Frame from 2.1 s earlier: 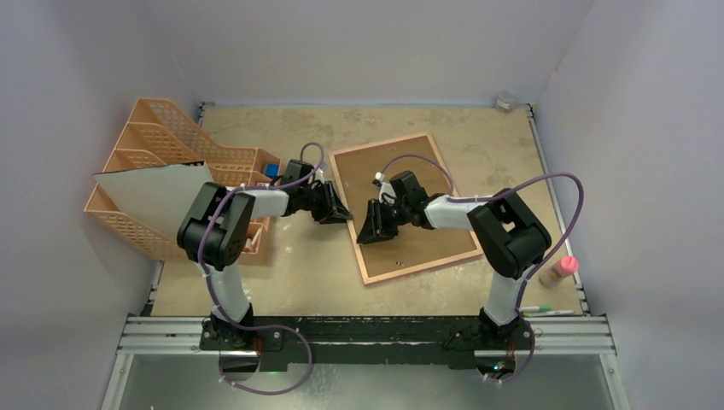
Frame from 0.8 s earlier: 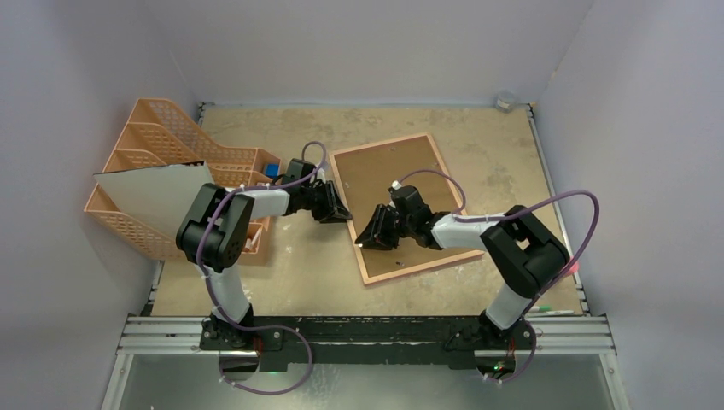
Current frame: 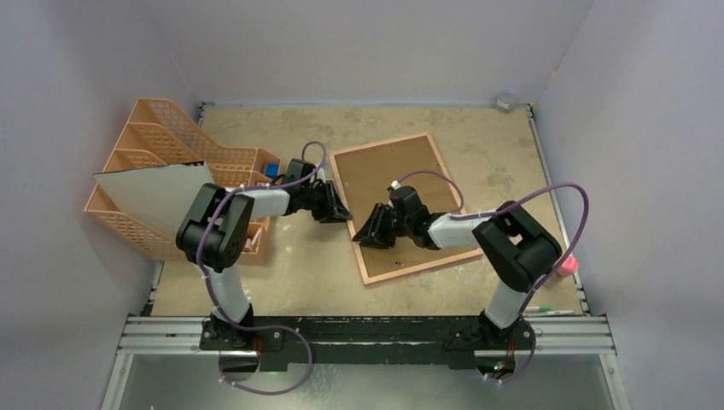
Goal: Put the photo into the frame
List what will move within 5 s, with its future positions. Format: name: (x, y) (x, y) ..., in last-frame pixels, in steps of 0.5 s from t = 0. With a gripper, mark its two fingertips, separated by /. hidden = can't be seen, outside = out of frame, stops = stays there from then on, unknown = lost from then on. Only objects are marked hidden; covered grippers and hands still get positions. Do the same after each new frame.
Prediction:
robot's left gripper: (345, 219)/(349, 217) (344, 219)/(349, 217) (344, 219)/(348, 217) (344, 219)/(348, 217) (344, 219)/(348, 217) (344, 218)/(348, 217) (343, 218)/(348, 216) (323, 207)/(333, 202) (326, 193)/(336, 187) (332, 190)/(336, 188) (333, 190)/(337, 188)
robot's right gripper: (354, 238)/(361, 242) (354, 233)/(361, 237) (352, 225)/(359, 228) (352, 230)/(358, 232) (351, 233)/(357, 236) (351, 235)/(357, 237) (350, 232)/(358, 234) (352, 187)/(359, 190) (348, 182)/(355, 185) (343, 183)/(349, 185) (339, 182)/(344, 185)

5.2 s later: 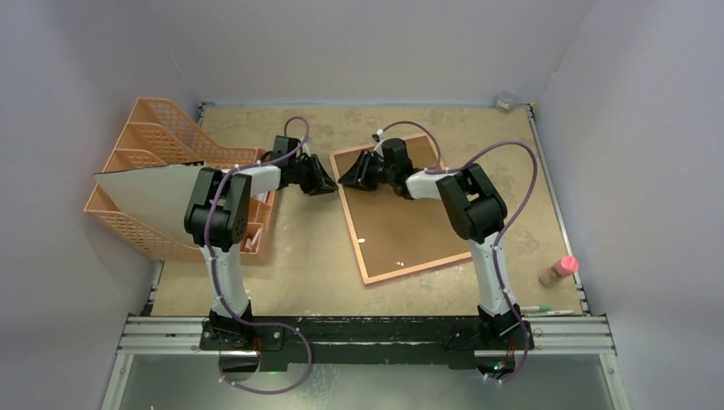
robot's left gripper: (333, 190)/(337, 188) (333, 188)/(337, 185) (329, 178)/(339, 172) stops
robot's right gripper: (339, 182)/(344, 185) (347, 176)/(354, 180) (378, 151)/(385, 158) (385, 146)/(393, 152) (387, 143)/(394, 149) (388, 143)/(396, 148) (391, 142)/(398, 148) (389, 142)/(396, 147) (387, 141)/(392, 145) stops

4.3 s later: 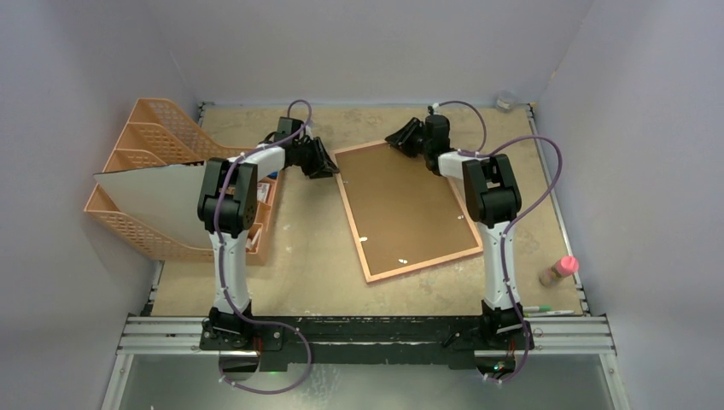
robot's left gripper: (332, 175)/(338, 171) (332, 175)/(338, 171) (333, 175)/(338, 171) (333, 174)/(339, 170) (329, 173)/(337, 168) (326, 184)/(337, 177) (333, 206)/(344, 199) stops
robot's right gripper: (386, 141)/(390, 145) (386, 141)/(390, 145) (384, 141)/(389, 145) (384, 140)/(388, 143) (426, 123)/(433, 128) (430, 192)/(451, 203) (410, 235)/(430, 251) (414, 249)/(428, 271) (409, 255)/(420, 275) (407, 255)/(415, 271) (407, 258)/(414, 270)

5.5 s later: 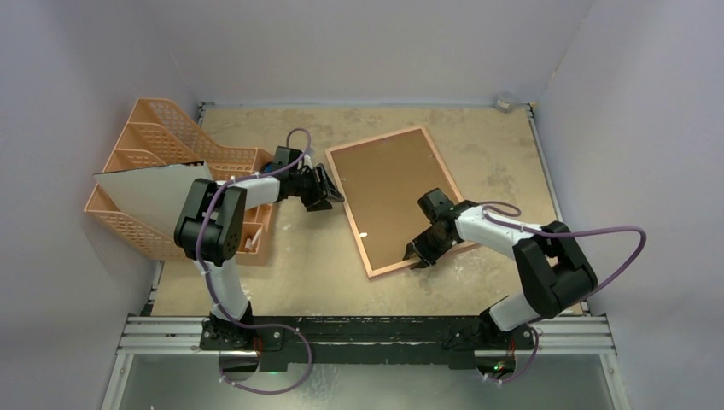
pink picture frame: (400, 198) (400, 196) (399, 195) (398, 195) (398, 195) (397, 198) (388, 194) (381, 202) stops
robot's left gripper: (332, 206)/(343, 198) (332, 206)/(343, 198) (332, 207)/(345, 198) (331, 207)/(345, 198) (331, 206)/(346, 196) (338, 194)/(353, 184) (339, 172)/(354, 165) (354, 160)/(368, 156) (354, 157)/(368, 151) (328, 148)/(346, 144) (322, 169)/(339, 166)
robot's right gripper: (407, 260)/(412, 266) (404, 247)/(417, 260) (415, 242)/(436, 257) (438, 201)/(467, 215) (454, 198)/(480, 214) (443, 212)/(466, 226) (409, 239)/(431, 249) (367, 261)/(387, 267) (373, 250)/(395, 253) (369, 219)/(394, 220) (365, 213)/(384, 212)

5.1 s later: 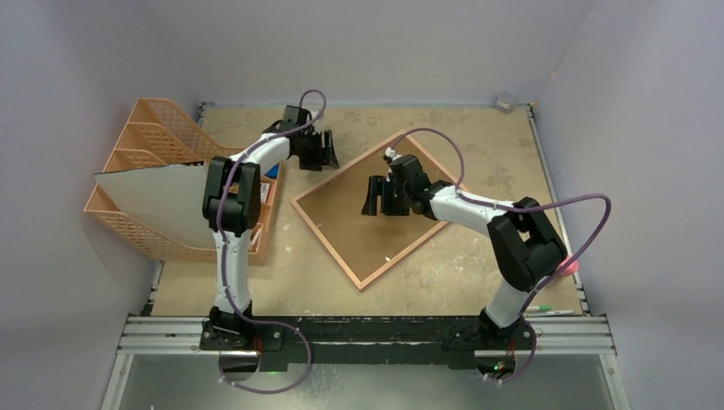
pink picture frame: (382, 204) (399, 222) (413, 228) (424, 227) (424, 227) (424, 227) (417, 222) (408, 213) (387, 193) (349, 169) (322, 154)
robot's left gripper: (322, 169)/(339, 167) (334, 193)/(344, 192) (359, 226)/(366, 223) (348, 221)/(358, 217) (340, 223)/(352, 217) (344, 225)/(357, 219) (356, 218)/(364, 214) (358, 206)/(362, 202) (337, 173)/(342, 169) (304, 132)/(311, 131) (286, 123)/(295, 123)
robot's right gripper: (364, 211)/(384, 211) (372, 191)/(392, 198) (371, 184)/(387, 190) (376, 192)/(389, 196) (376, 194)/(383, 195) (374, 195)/(378, 196) (362, 187)/(366, 188) (359, 178)/(362, 180) (372, 131)/(392, 141) (376, 132)/(397, 143) (373, 138)/(395, 151)

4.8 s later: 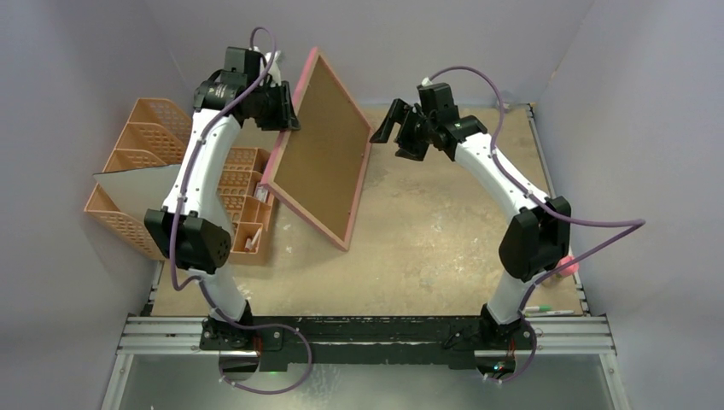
pink picture frame: (324, 153) (320, 155) (322, 157) (328, 160) (344, 170) (364, 184) (373, 192) (375, 195) (376, 198) stops
robot's left gripper: (290, 127)/(299, 126) (305, 125)/(315, 126) (314, 132)/(323, 135) (321, 134)/(330, 137) (334, 140)/(355, 149) (334, 126)/(357, 139) (339, 153)/(362, 159) (313, 175)/(335, 173) (303, 201)/(326, 197) (313, 199)/(334, 195) (298, 181)/(321, 177)
robot's right gripper: (373, 140)/(396, 152) (375, 136)/(397, 150) (360, 102)/(381, 119) (334, 109)/(355, 125) (340, 113)/(360, 131) (380, 138)/(392, 151) (411, 161)/(415, 165) (412, 167)/(418, 171) (414, 180)/(423, 187) (421, 174)/(436, 184) (451, 155)/(470, 168)

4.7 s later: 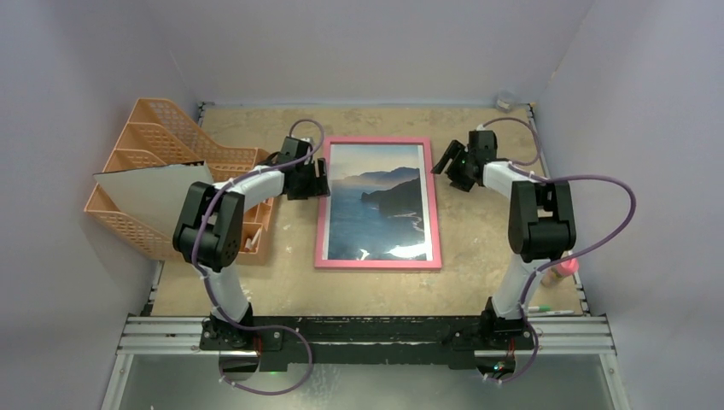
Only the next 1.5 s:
robot's left gripper: (307, 196)/(329, 193) (286, 150)/(312, 147) (252, 140)/(287, 133) (212, 164)/(252, 154)
robot's right gripper: (434, 171)/(451, 183) (467, 134)/(488, 149) (511, 105)/(541, 128) (526, 125)/(558, 149)

